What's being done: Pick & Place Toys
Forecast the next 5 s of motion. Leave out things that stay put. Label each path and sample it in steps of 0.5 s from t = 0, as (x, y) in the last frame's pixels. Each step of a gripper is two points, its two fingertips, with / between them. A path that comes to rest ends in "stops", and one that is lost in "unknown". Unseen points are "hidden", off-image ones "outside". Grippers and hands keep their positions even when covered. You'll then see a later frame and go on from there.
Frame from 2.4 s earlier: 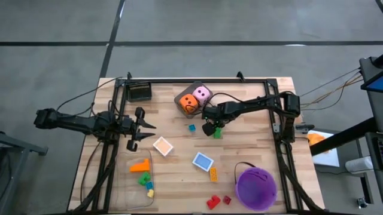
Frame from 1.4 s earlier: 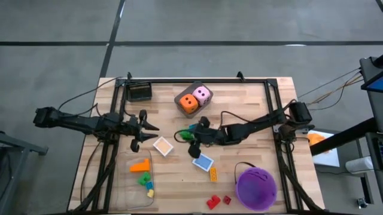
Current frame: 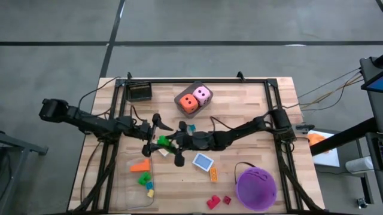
long green block: (165, 143) (163, 140) (163, 142) (160, 144) (147, 148) (142, 156) (139, 163) (138, 163) (137, 166) stops
robot's left gripper: (173, 130)/(170, 146) (173, 133)/(169, 145) (171, 139)/(168, 147) (168, 141)/(165, 148) (156, 145)/(152, 152) (144, 165)/(139, 171) (148, 162)/(143, 169) (150, 158)/(141, 171) (153, 140)/(147, 159) (156, 134)/(154, 152) (157, 134)/(155, 151)
robot's right gripper: (161, 146)/(162, 140) (159, 146)/(160, 140) (159, 147)/(160, 141) (161, 158)/(162, 142) (171, 171)/(170, 155) (176, 176)/(174, 162) (177, 175)/(176, 161) (177, 174)/(176, 161) (179, 172)/(179, 160) (197, 184)/(197, 172) (210, 207)/(208, 193)

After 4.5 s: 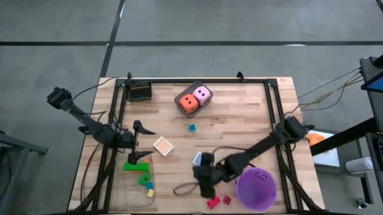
red L-shaped block: (213, 202) (213, 202) hidden hidden hidden (207, 193) (195, 191) (165, 192) (147, 188) (134, 194) (132, 196)
robot's right gripper: (197, 184)/(197, 172) (210, 207)/(208, 193) (217, 208)/(215, 195) (217, 208)/(214, 195) (213, 200)/(211, 193) (211, 195)/(210, 193) (199, 189)/(199, 187) (165, 192)/(164, 190) (148, 187)/(147, 185) (147, 194)/(142, 184) (141, 210)/(135, 197)

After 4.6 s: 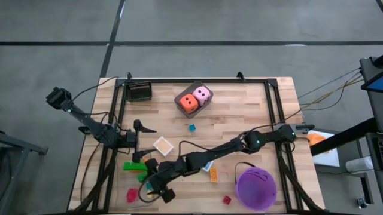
robot's right gripper: (147, 195)/(142, 184) (140, 205)/(135, 190) (155, 176)/(155, 163) (187, 181)/(185, 168) (202, 201)/(199, 188) (218, 211)/(216, 198) (226, 207)/(223, 195) (229, 206)/(226, 194) (226, 203)/(224, 193) (223, 194)/(222, 188) (225, 195)/(223, 189)

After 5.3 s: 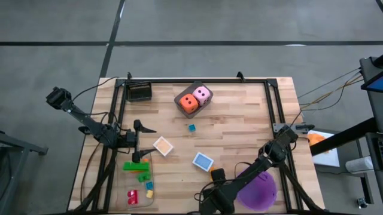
small red block: hidden hidden hidden hidden hidden hidden hidden (166, 199) (157, 172) (155, 163) (154, 153)
robot's left gripper: (156, 132)/(156, 150) (156, 132)/(156, 150) (156, 132)/(156, 150) (156, 132)/(156, 150) (156, 132)/(156, 150) (157, 132)/(156, 150) (157, 132)/(156, 150) (157, 135)/(156, 153) (156, 151)/(148, 168) (157, 143)/(152, 161) (157, 139)/(155, 155)
robot's right gripper: (223, 193)/(221, 184) (217, 191)/(216, 178) (224, 198)/(223, 185) (227, 195)/(226, 182) (226, 194)/(225, 183) (225, 191)/(225, 186) (202, 200)/(201, 195) (163, 206)/(161, 201) (157, 174)/(155, 169) (152, 152)/(152, 147) (151, 150)/(151, 145)

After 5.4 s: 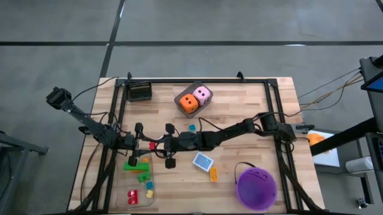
small red block: (153, 146) (153, 147) (153, 148) hidden (189, 164) hidden hidden hidden hidden hidden (158, 180)
robot's left gripper: (156, 142)/(155, 150) (157, 143)/(155, 151) (156, 145)/(155, 153) (155, 149)/(155, 149) (155, 151)/(155, 152) (155, 151)/(155, 151) (156, 143)/(154, 154) (154, 135)/(153, 150) (151, 132)/(150, 148) (150, 131)/(149, 146) (147, 130)/(146, 145)
robot's right gripper: (151, 149)/(151, 144) (152, 150)/(152, 142) (153, 150)/(153, 145) (153, 158)/(153, 143) (164, 163)/(163, 149) (184, 171)/(185, 157) (186, 177)/(185, 164) (185, 177)/(183, 164) (184, 176)/(183, 167) (178, 177)/(177, 173) (154, 179)/(153, 174)

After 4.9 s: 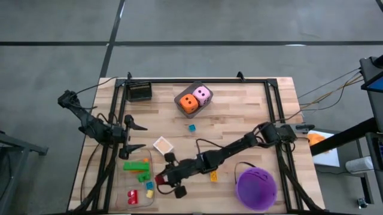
small red block: (160, 180) (151, 181) (145, 184) (141, 190) stops
robot's right gripper: (158, 181)/(157, 176) (146, 183)/(144, 178) (146, 190)/(141, 174) (142, 200)/(136, 181) (164, 177)/(162, 159) (191, 172)/(196, 157) (204, 177)/(213, 165) (210, 178)/(219, 167) (210, 181)/(219, 170) (213, 178)/(217, 172) (214, 178)/(216, 174)

